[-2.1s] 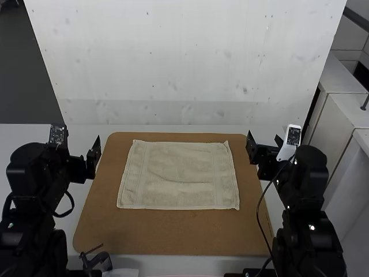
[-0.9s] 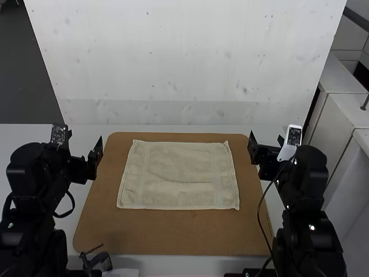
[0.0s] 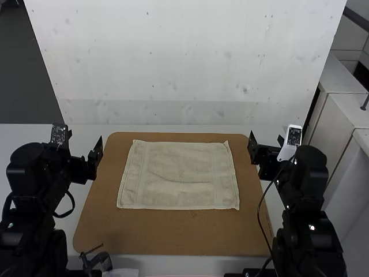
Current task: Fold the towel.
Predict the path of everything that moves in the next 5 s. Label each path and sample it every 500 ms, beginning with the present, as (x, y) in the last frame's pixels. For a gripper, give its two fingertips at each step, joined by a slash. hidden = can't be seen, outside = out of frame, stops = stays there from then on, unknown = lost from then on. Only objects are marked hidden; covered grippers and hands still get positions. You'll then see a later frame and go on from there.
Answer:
left gripper: (72, 130)/(101, 136) (72, 130)/(101, 136) (72, 130)/(101, 136) (74, 129)/(103, 135) (80, 128)/(107, 133) (87, 126)/(110, 131) (92, 126)/(114, 131) (97, 128)/(118, 133) (99, 129)/(120, 133) (107, 131)/(126, 136) (117, 135)/(131, 139)
right gripper: (251, 130)/(279, 134) (251, 130)/(279, 134) (251, 130)/(279, 134) (250, 131)/(277, 135) (248, 131)/(272, 135) (245, 132)/(267, 135) (236, 136)/(256, 139) (223, 142)/(241, 144) (215, 144)/(232, 146) (217, 147)/(222, 148) (216, 148)/(219, 148)

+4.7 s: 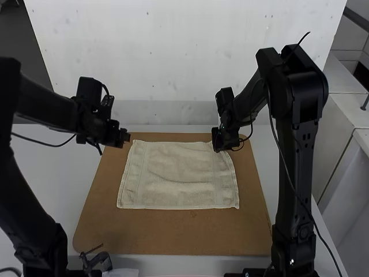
beige towel: (179, 175) (179, 175) (179, 174) (179, 175) (183, 159) (184, 148) (184, 150) (184, 159) (184, 166) (184, 169) (184, 170)
left gripper: (112, 132)/(130, 137) (121, 137)/(132, 141) (129, 143)/(133, 144) (134, 147)/(137, 149) (138, 122)/(141, 123) (140, 108)/(143, 109) (137, 119)/(140, 120) (133, 139)/(136, 140) (134, 150)/(137, 151) (135, 154)/(138, 155) (135, 158)/(138, 159)
right gripper: (216, 148)/(219, 148) (216, 148)/(219, 149) (216, 148)/(219, 149) (217, 149)/(220, 150) (219, 127)/(222, 128) (222, 117)/(225, 118) (225, 122)/(228, 123) (229, 137)/(232, 138) (231, 151)/(234, 152) (231, 159)/(233, 159) (229, 161)/(232, 161)

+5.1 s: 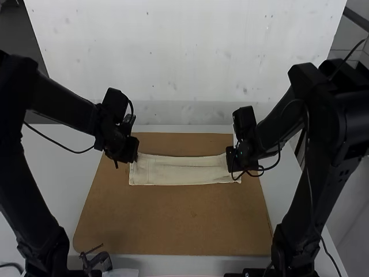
beige towel: (184, 170) (184, 172) (184, 173) (185, 172) (212, 170) (236, 167) (232, 165) (219, 165) (213, 165) stops
left gripper: (134, 159)/(137, 160) (129, 151)/(141, 155) (123, 141)/(139, 146) (119, 134)/(137, 139) (118, 131)/(137, 135) (118, 131)/(137, 135) (116, 127)/(135, 131) (114, 121)/(133, 125) stops
right gripper: (228, 159)/(231, 160) (227, 161)/(236, 163) (228, 164)/(239, 166) (231, 164)/(237, 165) (258, 166)/(261, 167) (281, 160)/(285, 161) (256, 149)/(260, 150) (212, 155)/(215, 155) (196, 156)/(201, 155) (199, 120)/(217, 119) (194, 160)/(206, 158)

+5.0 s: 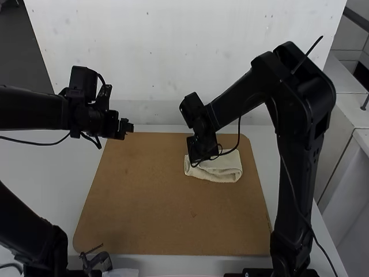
left gripper: (114, 124)/(134, 128) (114, 123)/(134, 128) (113, 122)/(133, 126) (111, 122)/(131, 126) (89, 83)/(118, 87) (67, 67)/(100, 73) (47, 81)/(83, 82) (43, 103)/(80, 102) (64, 129)/(96, 133) (71, 133)/(101, 138) (72, 133)/(101, 138)
right gripper: (194, 160)/(206, 158) (182, 164)/(191, 162) (206, 133)/(222, 134) (238, 111)/(258, 115) (246, 103)/(269, 109) (264, 95)/(296, 104) (271, 98)/(304, 107) (273, 104)/(306, 114) (268, 115)/(299, 124) (261, 130)/(289, 138) (260, 130)/(289, 138)

